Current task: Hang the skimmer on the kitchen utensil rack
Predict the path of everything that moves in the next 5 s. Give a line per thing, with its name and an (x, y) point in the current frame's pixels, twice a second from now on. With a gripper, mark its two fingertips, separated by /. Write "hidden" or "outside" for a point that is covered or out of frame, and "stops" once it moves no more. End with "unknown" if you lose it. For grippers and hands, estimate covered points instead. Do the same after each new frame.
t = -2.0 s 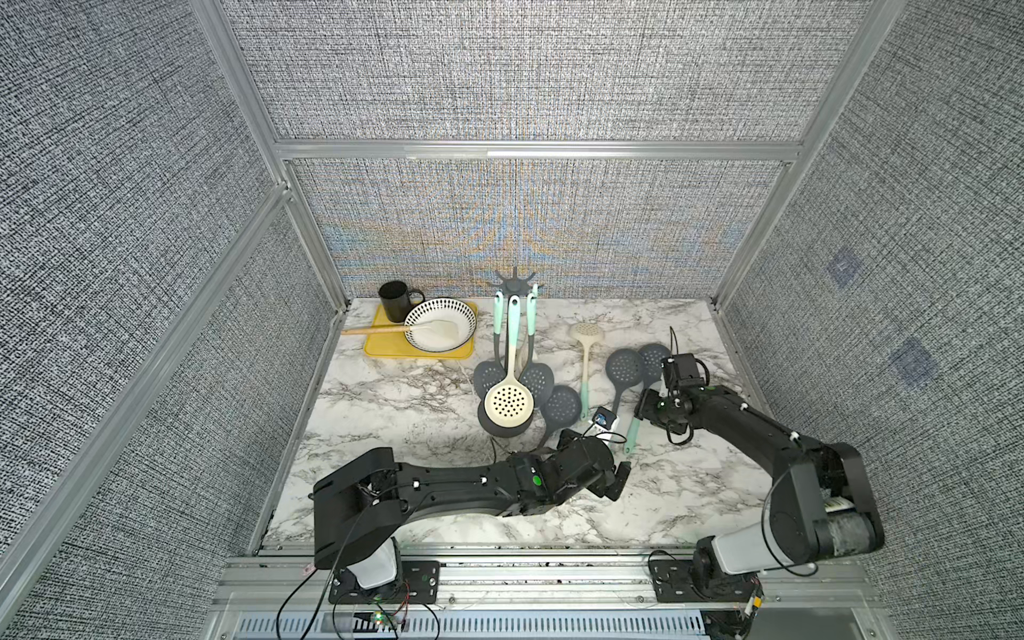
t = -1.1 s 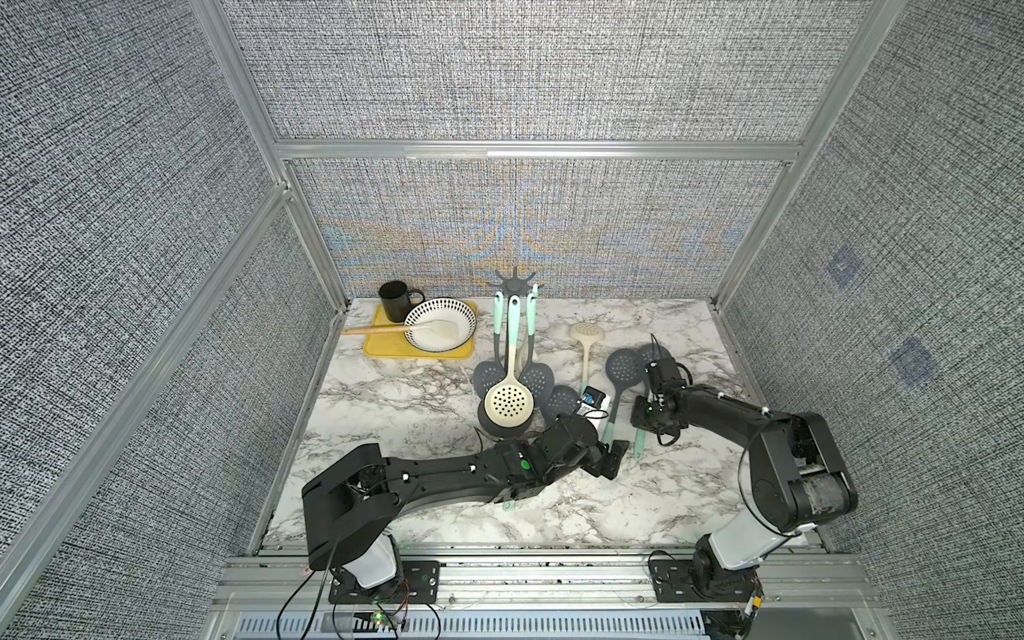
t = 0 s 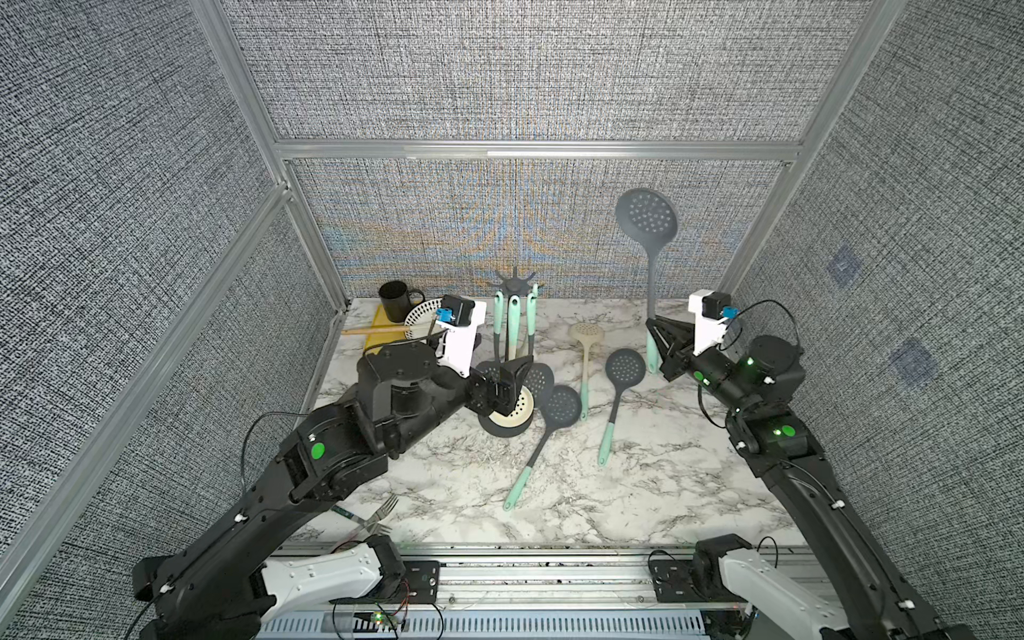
gray skimmer with mint handle: (648, 269) (575, 322) (519, 403) (512, 422) (515, 419) (512, 421) (506, 427) (510, 417) (528, 399) (534, 394) (537, 393)
robot's left gripper: (482, 338)/(531, 359) (355, 298)/(420, 323) (412, 345)/(463, 380) (474, 396)/(511, 431) (500, 395)/(530, 424) (520, 413)/(532, 426) (520, 421)/(524, 425) (509, 408)/(512, 411) (538, 387)/(542, 390) (541, 379)/(544, 382) (543, 379)/(547, 382)
robot's right gripper: (647, 320)/(651, 318) (604, 348)/(607, 343) (567, 400)/(567, 395) (551, 408)/(550, 404) (554, 404)/(553, 400) (552, 402)/(551, 399) (550, 406)/(548, 391) (574, 400)/(614, 356) (554, 378)/(570, 362) (540, 371)/(554, 361) (538, 367)/(545, 361)

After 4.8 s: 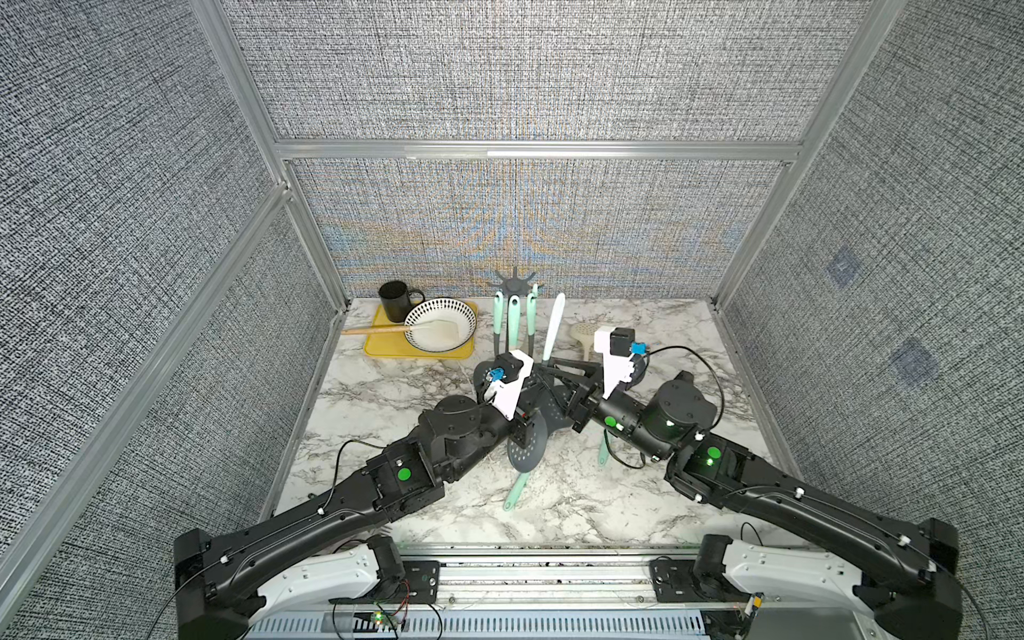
gray skimmer with mint handle: (536, 392) (537, 394) (534, 394) (581, 381) (598, 392) (602, 374) stops
robot's left gripper: (542, 379)/(546, 382) (545, 381)/(548, 384) (543, 381)/(547, 383) (495, 371)/(538, 403) (420, 347)/(463, 355) (439, 296)/(466, 314) (488, 297)/(494, 324) (504, 309)/(502, 335) (514, 317)/(509, 341) (521, 322)/(517, 339) (520, 333)/(520, 338)
robot's right gripper: (538, 368)/(548, 361) (536, 367)/(543, 362) (536, 363)/(538, 362) (582, 350)/(586, 348) (587, 361)/(591, 358) (588, 344)/(592, 341) stops

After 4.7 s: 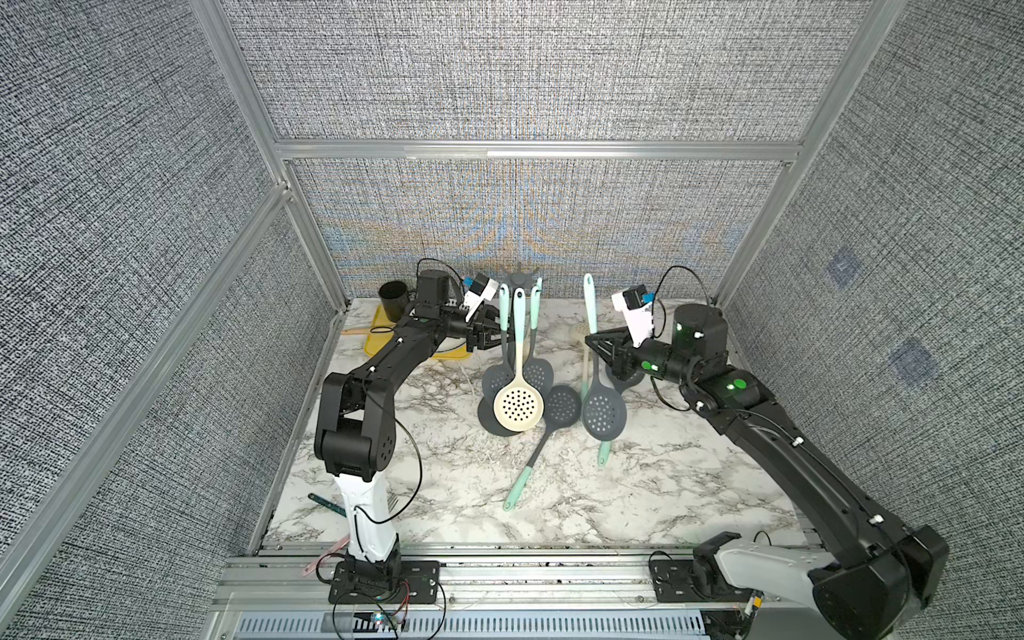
gray skimmer with mint handle: (600, 370) (599, 372) (598, 374) (597, 376) (595, 378) (591, 382) (589, 385) stops
gray utensil rack: (512, 357) (511, 364) (511, 371) (509, 377) stops
cream skimmer with mint handle: (518, 371) (530, 369) (541, 367) (551, 362) (552, 347) (545, 353) (538, 356) (531, 359) (530, 360) (536, 357) (539, 358)
gray slotted spoon with mint handle: (501, 354) (510, 359) (519, 364) (529, 368) (539, 368) (532, 373) (522, 378) (512, 383) (510, 384) (517, 380) (520, 379)
gray slotted spoon with mint handle: (536, 349) (535, 348) (535, 347) (530, 345) (506, 344) (504, 344) (503, 345) (501, 345) (501, 346) (506, 344) (510, 344)
cream spoon with mint handle: (530, 328) (525, 330) (520, 333) (512, 336) (486, 344) (487, 344) stops
robot's left gripper: (522, 328)/(519, 336) (520, 339)/(522, 345) (502, 335)/(509, 340) (512, 344)/(521, 346) (477, 347)/(521, 351) (451, 359)/(491, 371) (466, 336)/(487, 355) (482, 333)/(495, 354) (493, 334)/(501, 351) (506, 336)/(509, 346) (505, 334)/(511, 350)
robot's right gripper: (586, 338)/(590, 336) (589, 341)/(592, 339) (590, 344)/(594, 341) (592, 344)/(597, 343) (587, 347)/(592, 345) (587, 343)/(591, 339) (568, 362)/(571, 357) stops

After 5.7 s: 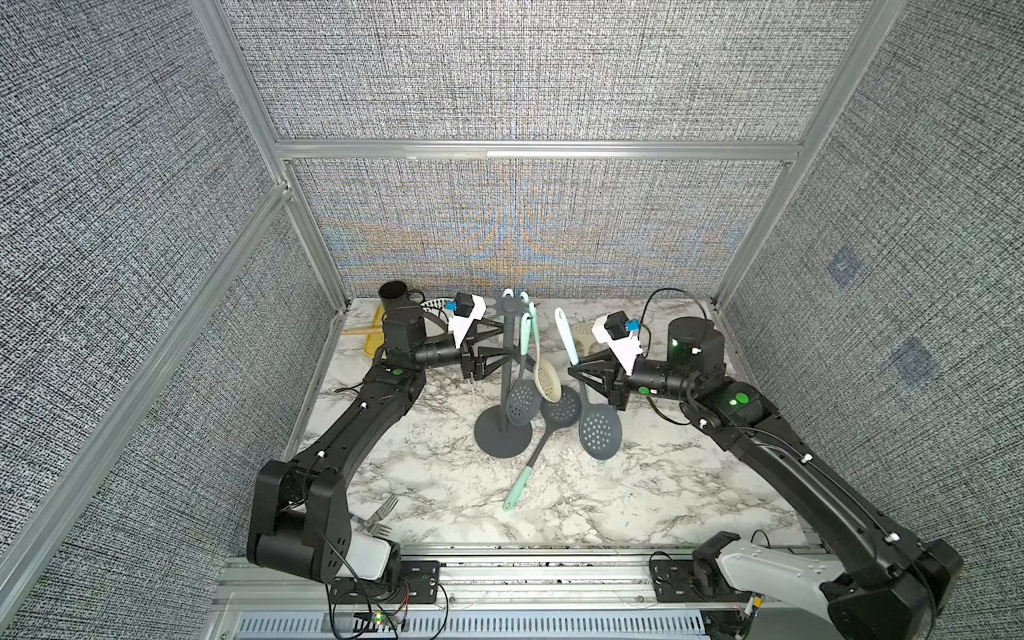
gray skimmer with mint handle: (590, 394) (589, 394) (591, 394) (584, 399) (587, 398) (592, 401) (594, 404) (594, 408) (585, 413) (571, 416) (563, 416)
gray utensil rack: (506, 381) (507, 382) (508, 389) (509, 392) (509, 392) (507, 395) (503, 400) stops
cream skimmer with mint handle: (542, 355) (542, 366) (539, 360) (526, 356) (520, 355) (520, 365) stops
gray slotted spoon with mint handle: (512, 344) (513, 345) (510, 351) (502, 352) (499, 352) (495, 360) stops
cream spoon with mint handle: (496, 346) (495, 347) (491, 354) (484, 360) (482, 362) (480, 371) (477, 380) stops
robot's left gripper: (508, 330)/(517, 355) (511, 340)/(514, 352) (509, 351)/(513, 357) (501, 352)/(509, 355) (483, 345)/(524, 357) (477, 363)/(520, 383) (468, 370)/(512, 390) (475, 348)/(522, 369) (458, 366)/(503, 390) (473, 384)/(506, 404) (482, 383)/(514, 404)
robot's right gripper: (569, 370)/(571, 365) (568, 370)/(570, 365) (574, 367)/(578, 363) (574, 365)/(578, 362) (575, 369)/(580, 366) (579, 371)/(583, 367) (577, 376)/(580, 371) (578, 380)/(581, 376) (570, 389)/(572, 384) (547, 393)/(549, 387) (540, 396)/(542, 391)

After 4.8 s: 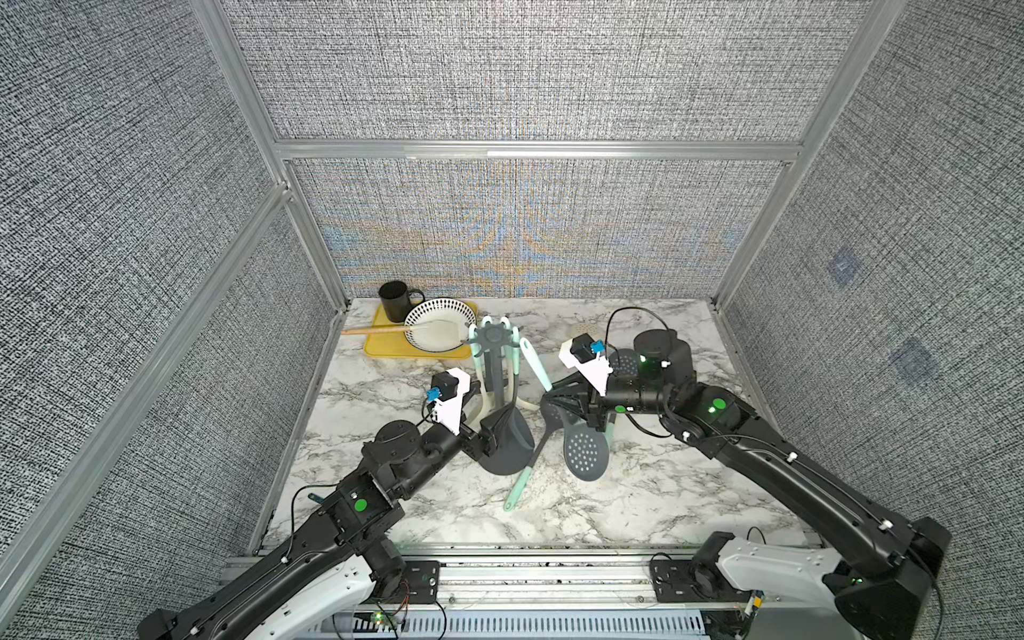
gray skimmer with mint handle: (568, 416) (556, 416) (534, 403) stops
gray skimmer with mint handle: (618, 398) (618, 398) (618, 398) (618, 398) (618, 398) (618, 398) (627, 398) (645, 398) (646, 318) (586, 347) (568, 395)
robot's left gripper: (480, 383)/(512, 404) (483, 383)/(514, 404) (472, 380)/(510, 404) (494, 414)/(528, 449) (535, 447)/(563, 490) (556, 445)/(584, 491) (569, 440)/(596, 489) (569, 388)/(603, 433) (510, 322)/(553, 351) (434, 339)/(482, 366) (477, 341)/(520, 374)
robot's right gripper: (544, 396)/(546, 391) (536, 399)/(538, 394) (529, 405)/(538, 383) (601, 398)/(623, 392) (613, 417)/(631, 421) (605, 422)/(621, 426) (616, 418)/(620, 419) (636, 415)/(641, 416) (636, 342)/(640, 341) (592, 353)/(595, 347) (578, 385)/(579, 381)

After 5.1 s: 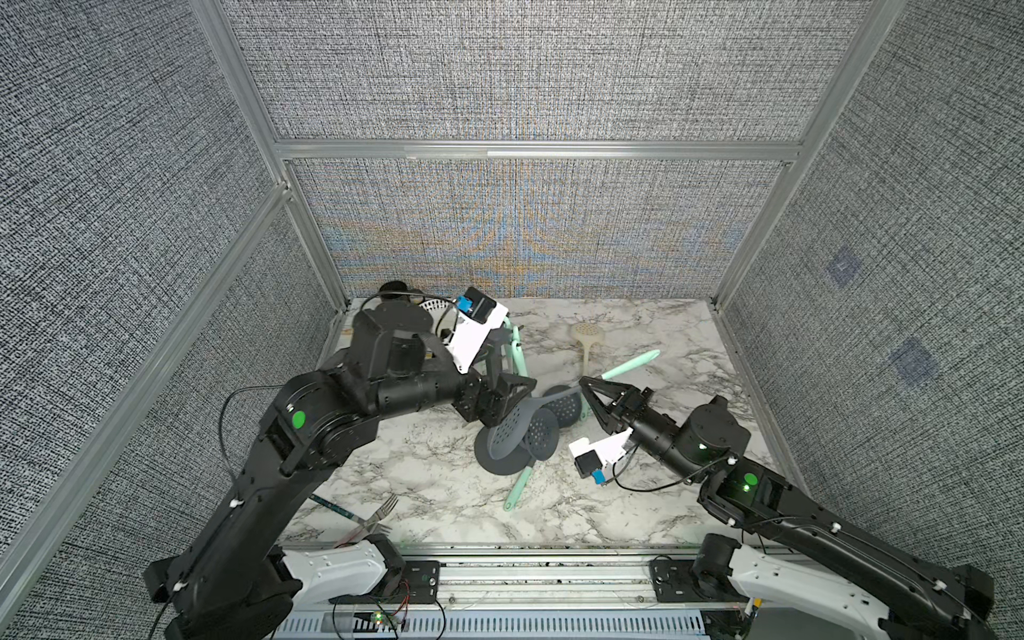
gray skimmer with mint handle: (565, 405) (560, 406) (550, 411) (538, 415) (521, 410) (515, 382) (523, 355) (523, 355) (522, 356) (528, 363) (551, 380)
robot's left gripper: (495, 351)/(533, 383) (531, 366)/(557, 396) (537, 386)/(554, 404) (550, 404)/(551, 405) (526, 399)/(529, 402) (522, 367)/(525, 371) (525, 346)/(529, 350) (525, 347)/(528, 350) (524, 347)/(527, 351) (523, 349)/(526, 352) (484, 356)/(520, 407)
robot's right gripper: (580, 384)/(581, 380) (573, 384)/(574, 381) (562, 389)/(563, 386) (558, 391)/(558, 389) (572, 405)/(594, 373) (592, 365)/(616, 340) (557, 334)/(566, 328) (539, 314)/(553, 309) (538, 311)/(547, 308) (539, 309)/(541, 308) (565, 325)/(569, 322)

